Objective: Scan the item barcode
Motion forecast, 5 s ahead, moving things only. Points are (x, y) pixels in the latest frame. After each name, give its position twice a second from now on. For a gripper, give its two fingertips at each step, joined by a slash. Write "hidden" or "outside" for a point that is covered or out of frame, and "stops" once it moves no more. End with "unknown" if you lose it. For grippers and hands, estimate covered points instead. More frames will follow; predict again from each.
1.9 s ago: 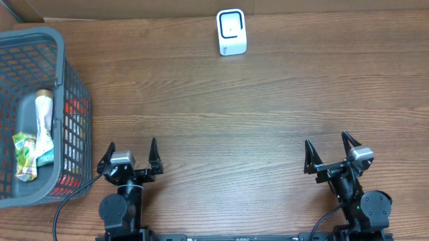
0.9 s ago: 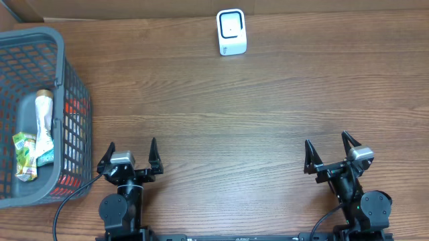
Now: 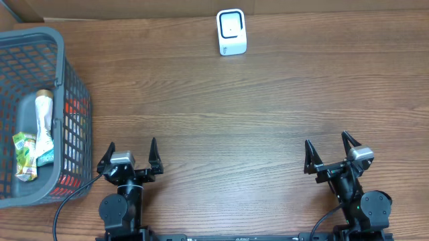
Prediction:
left gripper: (113, 142)/(154, 138) (113, 142)/(154, 138) (113, 142)/(154, 138) (113, 142)/(154, 138) (126, 139)/(166, 141) (102, 101)/(153, 107) (131, 71)/(143, 78) (153, 50)/(149, 58) (100, 48)/(104, 59) (19, 57)/(34, 71) (15, 78)/(32, 90)
right gripper: (307, 140)/(344, 131) (307, 140)/(344, 131) (307, 140)/(344, 131) (305, 141)/(340, 131) (301, 145)/(337, 131) (309, 129)/(349, 114) (308, 104)/(323, 104) (302, 94)/(307, 99) (301, 91)/(305, 97) (303, 89)/(307, 94) (300, 88)/(305, 93)

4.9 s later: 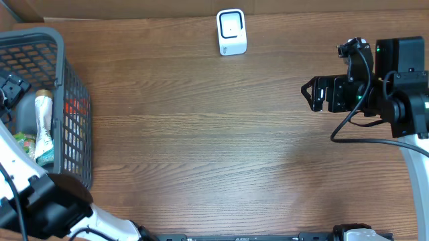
white tube with gold cap: (44, 124) (44, 124) (44, 124) (44, 124) (45, 123) (35, 111) (86, 79) (177, 97) (201, 118) (202, 131) (202, 134)
left gripper: (12, 75)/(29, 87) (28, 91)/(44, 100) (37, 97)/(52, 101) (40, 98)/(53, 99) (40, 100)/(51, 99) (23, 89)/(34, 85) (72, 59)/(88, 55) (169, 76)/(188, 74) (195, 104)/(214, 101) (193, 120)/(214, 117) (147, 127)/(167, 126)
right gripper: (301, 88)/(306, 94) (298, 85)/(303, 90) (297, 83)/(302, 87) (298, 82)/(303, 86) (297, 81)/(302, 86) (297, 80)/(301, 84) (296, 78)/(301, 83) (296, 77)/(301, 82) (296, 78)/(301, 82) (296, 80)/(301, 84) (296, 81)/(301, 86)

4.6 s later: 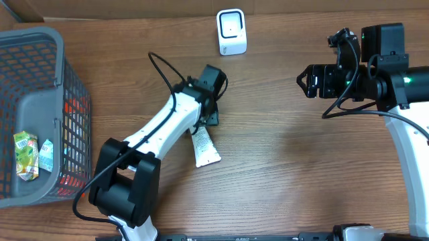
small teal packet: (47, 156) (47, 156) (47, 156) (47, 156) hidden (17, 114) (145, 96) (203, 99) (215, 115) (225, 129) (225, 129)
left gripper: (192, 123)/(214, 120) (136, 128)/(156, 127) (80, 133)/(98, 133) (37, 142)/(52, 142) (40, 149)/(49, 147) (13, 115)/(22, 116) (139, 99)/(147, 94) (160, 78)/(171, 81) (111, 55)/(127, 72) (51, 53)/(70, 76) (24, 96)/(44, 110)

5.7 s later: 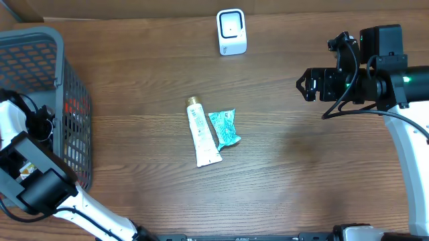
white tube with gold cap: (204, 133) (204, 133) (204, 133) (204, 133) (204, 133) (209, 132) (216, 131) (223, 131) stops
small teal packet: (225, 129) (225, 129) (225, 129) (225, 129) (225, 129) (230, 128) (237, 127) (243, 127) stops
spaghetti pack with orange ends: (71, 144) (69, 143) (37, 109) (19, 62) (136, 64) (164, 88) (183, 109) (201, 129) stops
left gripper: (43, 109)/(59, 127) (47, 117)/(64, 119) (19, 100)/(36, 92) (3, 55)/(23, 46) (122, 51)/(141, 46) (149, 66)/(169, 62) (164, 77)/(185, 73) (180, 87)/(200, 83) (90, 45)/(105, 67) (26, 86)/(43, 102) (16, 115)/(35, 123)

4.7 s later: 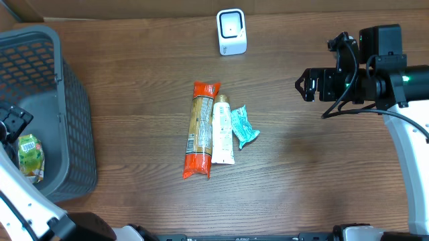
green and yellow pouch: (31, 159) (31, 159) (31, 159) (31, 159) (39, 146) (39, 100) (78, 54) (159, 82) (230, 108) (251, 122) (256, 118)
left gripper: (13, 107)/(32, 118) (18, 120)/(37, 127) (23, 133)/(41, 135) (28, 146)/(46, 143) (30, 136)/(48, 133) (28, 92)/(47, 87) (72, 59)/(92, 57) (154, 78)/(173, 74) (223, 97)/(243, 90) (235, 117)/(277, 100) (225, 62)/(255, 50)
right gripper: (295, 83)/(300, 88) (295, 85)/(299, 89) (294, 87)/(299, 91) (294, 88)/(299, 92) stops

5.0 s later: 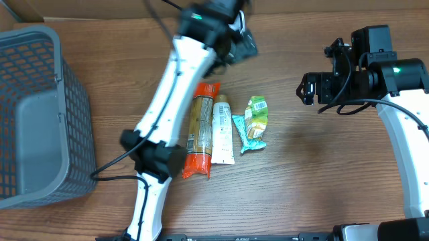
green and yellow pouch: (256, 118) (272, 118) (272, 118) (271, 119) (282, 115) (288, 116) (273, 121) (271, 120) (270, 120) (283, 118) (288, 121)
left gripper: (225, 62)/(255, 50) (206, 17)/(223, 31) (189, 17)/(204, 31) (177, 17)/(191, 31) (174, 17)/(189, 30) (174, 17)/(189, 30) (174, 17)/(189, 30) (175, 17)/(190, 31) (145, 10)/(159, 22) (132, 7)/(147, 18) (133, 7)/(147, 19)
right gripper: (296, 91)/(301, 95) (282, 96)/(290, 101) (273, 104)/(277, 117) (270, 109)/(271, 129) (282, 111)/(286, 126) (281, 122)/(293, 125) (271, 104)/(276, 115) (270, 100)/(268, 118) (267, 112)/(263, 129) (279, 118)/(283, 127) (282, 126)/(294, 128)

